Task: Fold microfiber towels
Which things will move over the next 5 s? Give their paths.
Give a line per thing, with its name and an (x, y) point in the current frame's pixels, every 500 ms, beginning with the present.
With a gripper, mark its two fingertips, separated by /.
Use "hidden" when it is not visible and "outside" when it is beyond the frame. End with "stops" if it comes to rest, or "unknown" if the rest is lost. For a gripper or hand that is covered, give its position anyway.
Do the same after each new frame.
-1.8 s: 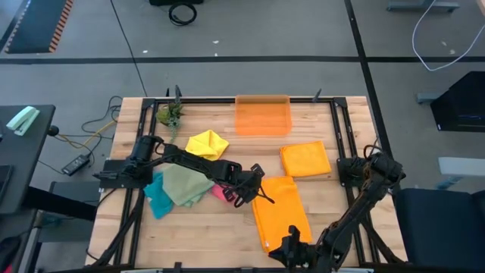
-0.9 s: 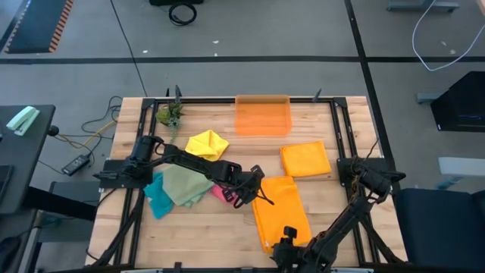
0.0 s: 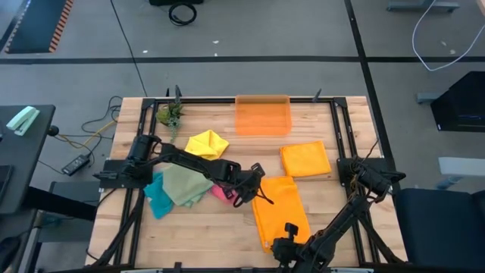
robot's left gripper: (255, 181)/(250, 184) (257, 180)/(253, 182) (254, 181)/(253, 182) (254, 181)/(254, 181) (254, 181)/(254, 181) (254, 181)/(254, 181) (254, 181)/(254, 181) (255, 179)/(255, 179) (249, 183)/(249, 183) (252, 179)/(248, 185) (257, 209)/(255, 211)
robot's right gripper: (271, 249)/(272, 247) (271, 249)/(272, 247) (271, 249)/(272, 247) (270, 249)/(270, 247) (271, 255)/(273, 247) (271, 254)/(273, 244) (271, 251)/(271, 250) (270, 252)/(270, 252) (267, 256)/(267, 256) (265, 260)/(265, 252) (290, 238)/(290, 237)

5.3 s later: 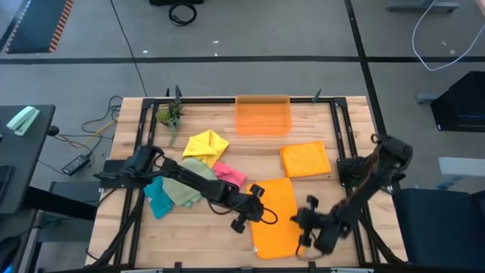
robot's left gripper: (261, 213)/(261, 213) (262, 211)/(262, 211) (268, 215)/(267, 220) (260, 233)/(255, 241) (256, 240)/(251, 247) (254, 240)/(250, 246) (255, 235)/(251, 241) (259, 236)/(254, 243) (261, 211)/(261, 216) (274, 177)/(274, 184) (276, 173)/(275, 180)
robot's right gripper: (292, 217)/(292, 217) (300, 216)/(300, 216) (308, 238)/(307, 235) (306, 263)/(302, 252) (305, 267)/(301, 256) (300, 268)/(296, 257) (298, 264)/(295, 255) (298, 257)/(298, 256) stops

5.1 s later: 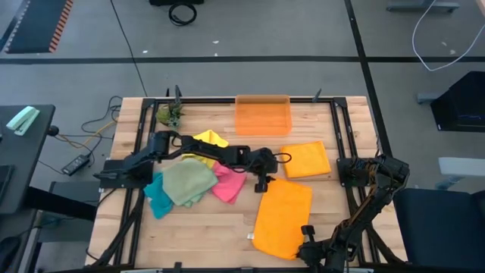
robot's left gripper: (275, 174)/(275, 181) (275, 177)/(274, 182) (275, 180)/(275, 180) (278, 177)/(278, 178) (277, 171)/(277, 172) (276, 172)/(276, 179) (270, 199)/(268, 206) (264, 231)/(263, 233) (258, 234)/(258, 235) stops
robot's right gripper: (297, 256)/(297, 255) (297, 256)/(297, 255) (297, 256)/(297, 255) (297, 256)/(297, 255) (297, 256)/(297, 255) (297, 256)/(297, 255) (297, 256)/(297, 255) (297, 255)/(297, 255) (303, 251)/(303, 250) (309, 241)/(308, 239) (296, 200)/(296, 199)

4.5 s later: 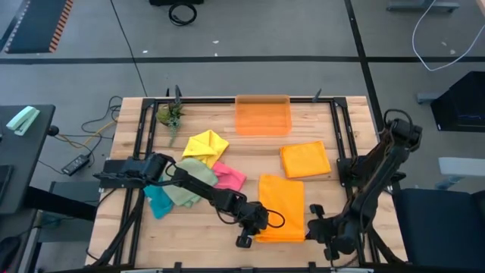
robot's left gripper: (256, 235)/(256, 236) (256, 235)/(255, 236) (255, 236)/(255, 237) (256, 236)/(256, 237) (256, 236)/(256, 237) (261, 234)/(258, 240) (256, 242)/(249, 251) (254, 241)/(248, 251) (255, 237)/(251, 245) (253, 238)/(251, 241) (252, 239)/(252, 240)
robot's right gripper: (309, 241)/(308, 239) (296, 200)/(296, 199) (299, 192)/(299, 191) (302, 191)/(302, 190) (302, 194)/(302, 194) (299, 257)/(298, 254) (295, 265)/(292, 254) (296, 263)/(294, 252) (293, 265)/(291, 254) (297, 261)/(295, 251) (297, 255)/(297, 252)

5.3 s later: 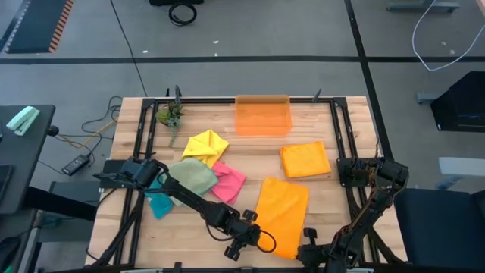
robot's left gripper: (250, 244)/(249, 244) (256, 241)/(256, 241) (255, 207)/(255, 208) (251, 197)/(252, 203) (260, 204)/(258, 212) (263, 200)/(262, 208) (262, 201)/(261, 207) (262, 202)/(262, 203) (258, 194)/(258, 198) (256, 210)/(255, 214) (253, 224)/(252, 225)
robot's right gripper: (298, 262)/(297, 262) (302, 247)/(302, 247) (298, 213)/(298, 212) (295, 208)/(297, 204) (293, 227)/(293, 223) (289, 232)/(289, 232) (290, 233)/(290, 233) (290, 234)/(290, 233) (291, 230)/(291, 229) (290, 206)/(290, 206) (292, 202)/(292, 202)

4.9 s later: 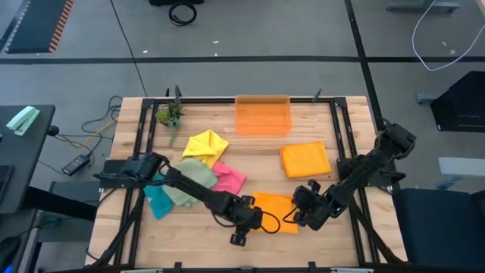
orange microfiber towel: (274, 212) (273, 212) (273, 212) (273, 211) (274, 211) (301, 168) (306, 149) (306, 151) (306, 154) (305, 157) (305, 159)
robot's left gripper: (252, 224)/(252, 226) (254, 222)/(253, 226) (254, 221)/(249, 231) (253, 220)/(249, 229) (253, 221)/(253, 222) (279, 173)/(279, 174) (291, 147)/(291, 148) (288, 138)/(288, 139) (286, 133)/(286, 134) (288, 161)/(288, 161) (288, 167)/(288, 168)
robot's right gripper: (293, 201)/(293, 201) (291, 216)/(291, 215) (293, 244)/(291, 231) (293, 239)/(293, 228) (295, 229)/(295, 228) (315, 167)/(315, 167) (329, 133)/(329, 133) (328, 134)/(328, 134) (326, 122)/(326, 122) (327, 143)/(327, 143) (327, 153)/(327, 153)

